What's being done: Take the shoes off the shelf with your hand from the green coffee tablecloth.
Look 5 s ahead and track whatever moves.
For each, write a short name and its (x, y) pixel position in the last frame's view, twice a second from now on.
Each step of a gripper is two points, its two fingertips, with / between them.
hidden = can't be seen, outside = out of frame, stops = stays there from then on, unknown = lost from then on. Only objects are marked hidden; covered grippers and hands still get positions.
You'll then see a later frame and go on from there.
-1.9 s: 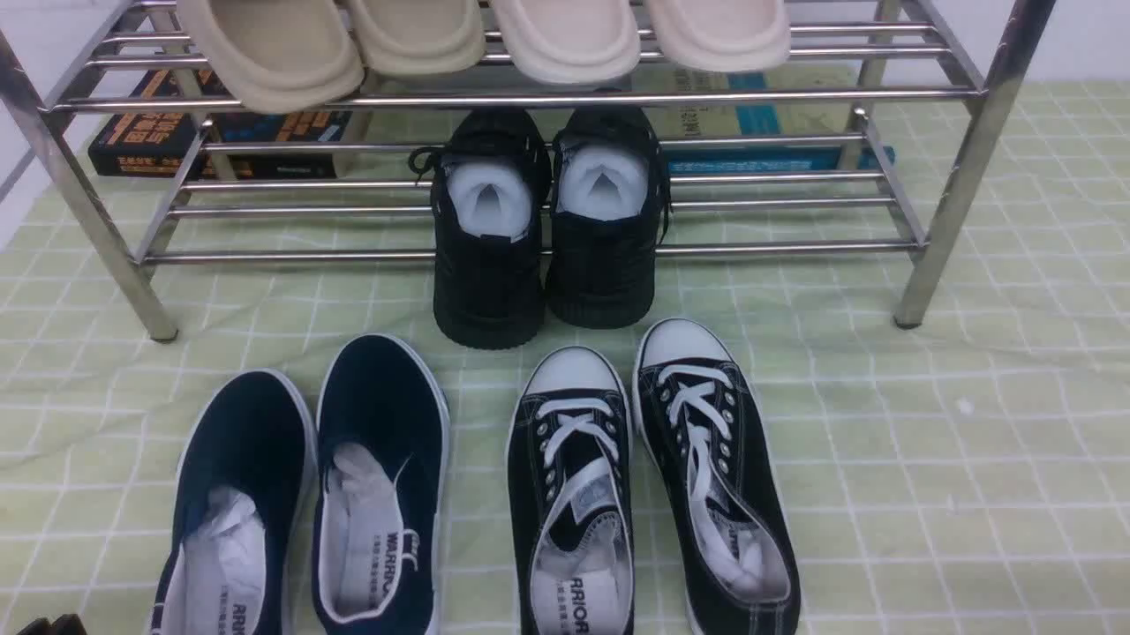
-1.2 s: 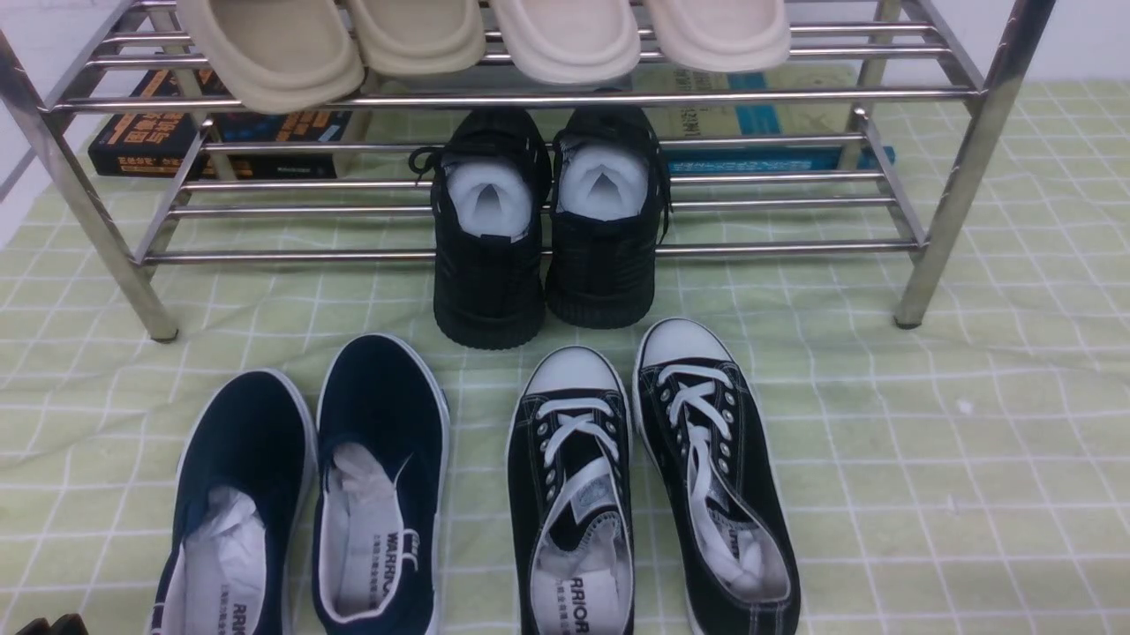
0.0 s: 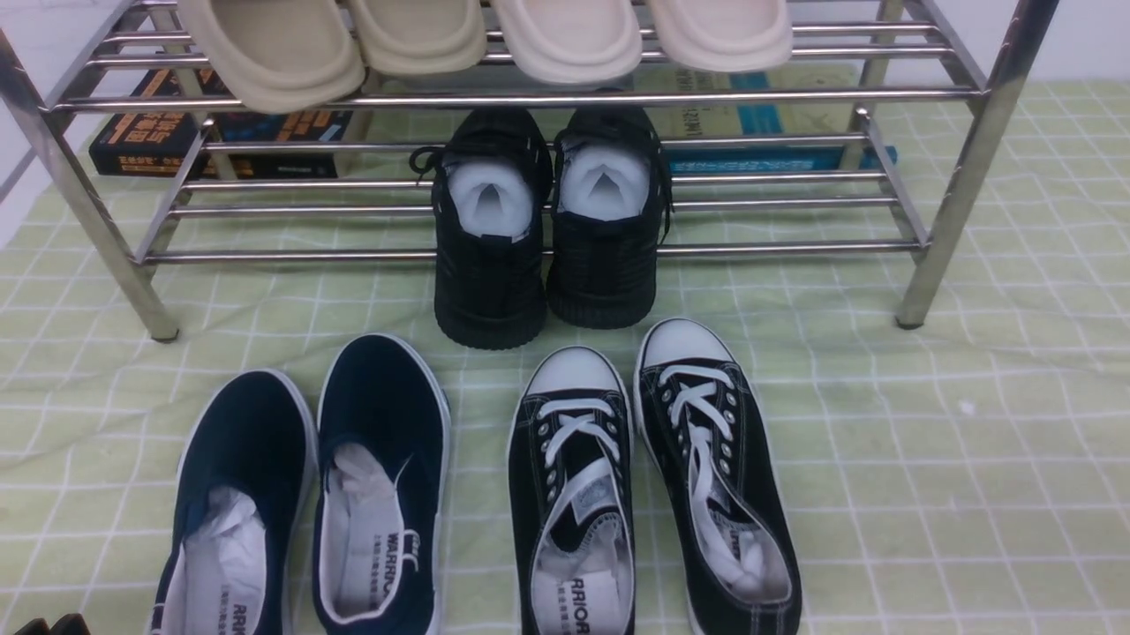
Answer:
black knit sneaker: (487, 228) (487, 228) (487, 228) (487, 228) (487, 230) (485, 232) (480, 235) (474, 238) (723, 323) (878, 406) (895, 406)
robot's right gripper: outside outside (807, 436)/(809, 436) (536, 252)/(566, 240) (421, 226)/(476, 206) (428, 248)/(450, 240) (438, 255)/(440, 254) (424, 264)/(427, 262) (638, 275)/(642, 272) (886, 465)/(891, 461) (849, 405)/(855, 401)

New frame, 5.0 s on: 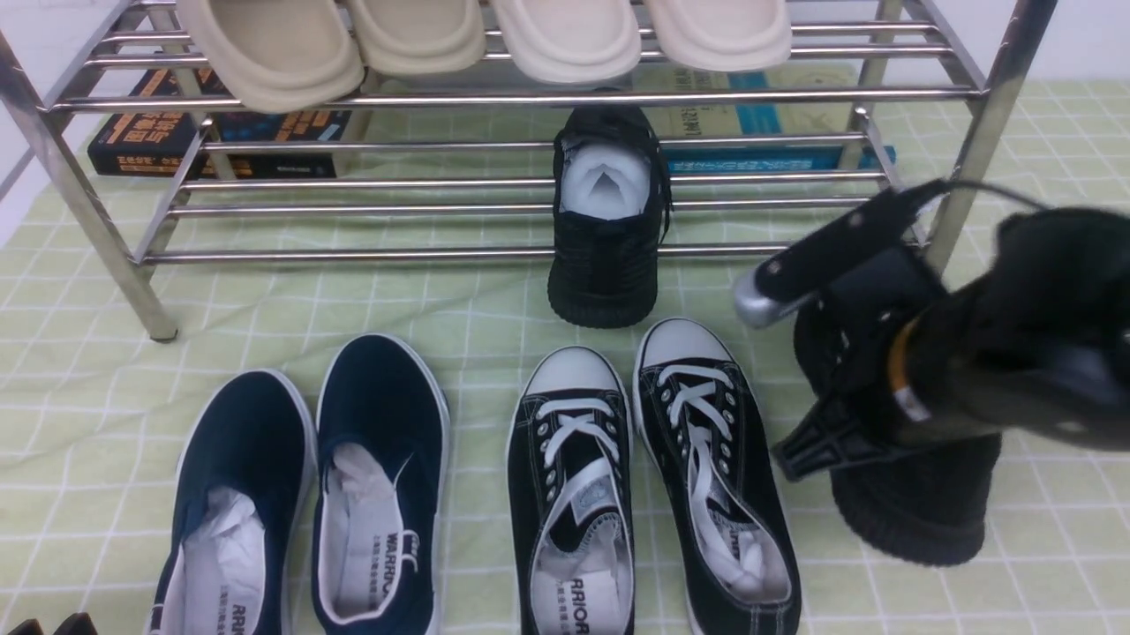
black knit sneaker: (895, 406) (865, 464) stops
black knit sneaker: (607, 217) (607, 217) (607, 217) (607, 217) (607, 217) (607, 217) (607, 217) (606, 233) (647, 264) (959, 339) (1042, 386)
robot's right gripper: (849, 405)/(855, 401) (818, 476)/(843, 463) (841, 470)/(878, 446) (671, 476)/(671, 475) (565, 314)/(581, 307) (529, 190)/(591, 173) (541, 208)/(591, 199) (567, 227)/(570, 227) (585, 231)/(588, 230) (976, 319)/(980, 317) (1068, 379)/(1074, 377)

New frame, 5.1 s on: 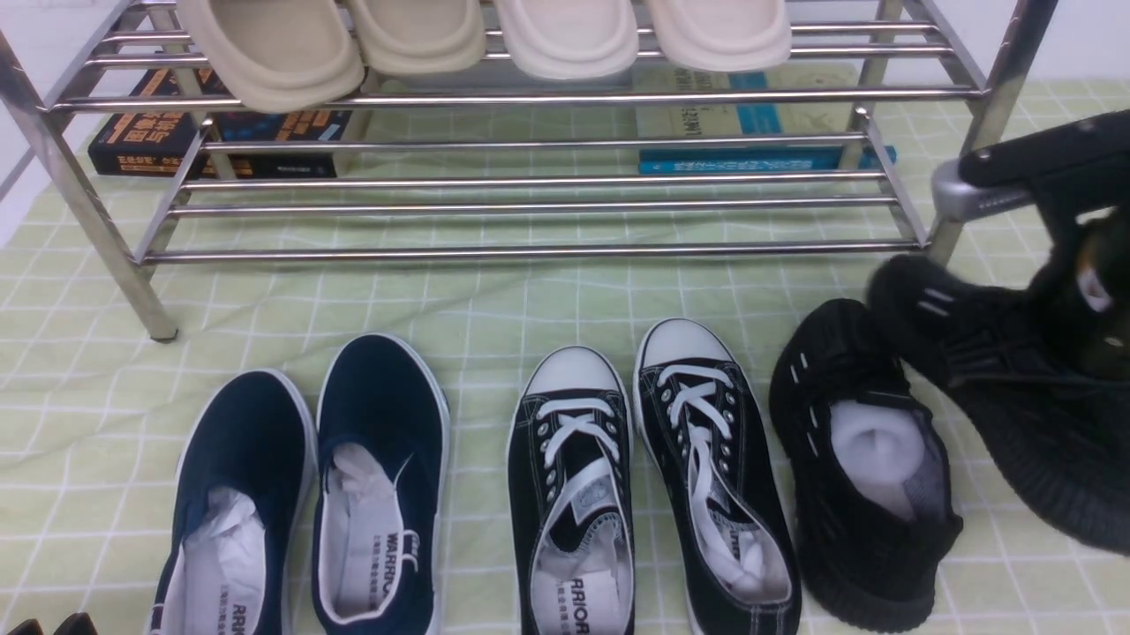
black knit sneaker: (1043, 393) (1039, 445) (1026, 446) (1013, 440) (1013, 452) (1012, 464) stops
robot's right gripper: (1047, 371)/(1054, 370) (1022, 416)/(1029, 415) (1004, 401)/(1011, 398) (979, 424)/(990, 420) (932, 456)/(1007, 433) (980, 365)/(1050, 347) outside outside outside outside outside

